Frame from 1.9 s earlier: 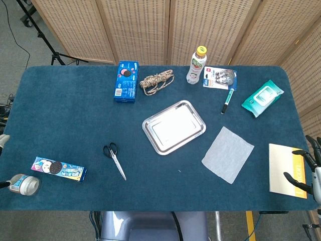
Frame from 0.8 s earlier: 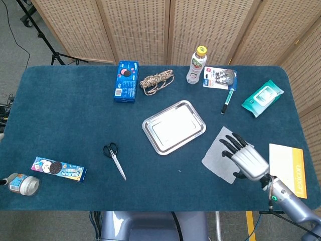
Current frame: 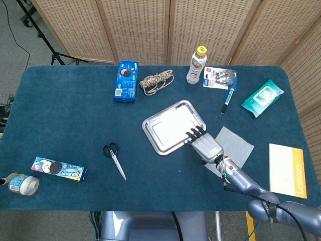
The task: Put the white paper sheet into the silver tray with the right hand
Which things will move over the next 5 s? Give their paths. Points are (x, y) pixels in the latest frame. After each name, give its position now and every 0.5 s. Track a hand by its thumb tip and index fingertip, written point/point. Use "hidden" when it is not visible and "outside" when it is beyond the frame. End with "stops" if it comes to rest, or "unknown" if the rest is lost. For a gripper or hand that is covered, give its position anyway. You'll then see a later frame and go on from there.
white paper sheet: (228, 155) (228, 155) (228, 155) (228, 155) (228, 155) (229, 155) (219, 152) (197, 144) (183, 138) (175, 133) (173, 131)
right robot hand: (203, 162)/(188, 143) (204, 162)/(187, 143) (205, 161)/(188, 142) (205, 159)/(194, 140) (206, 157)/(197, 139) (207, 155)/(200, 140) (202, 150)/(196, 141) (181, 141)/(175, 135) (164, 133)/(158, 128) (156, 128)/(150, 123) (153, 125)/(148, 120)

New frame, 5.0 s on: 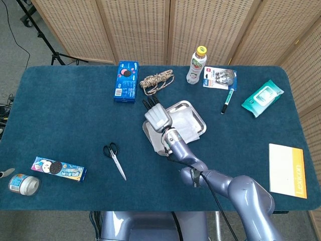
right robot hand: (153, 125)/(148, 120) (154, 126)/(148, 121) (152, 129)/(144, 119) (151, 127)/(136, 108) (159, 131)/(148, 116) (177, 144)/(163, 125) (182, 146)/(169, 126) (184, 149)/(171, 131) (185, 150)/(173, 133) (183, 150)/(172, 133) (180, 148)/(166, 129)
left robot hand: (15, 169)/(2, 130) (15, 169)/(2, 130) (14, 168)/(1, 129) (15, 169)/(2, 129) (18, 171)/(8, 132) (20, 171)/(10, 132) stops

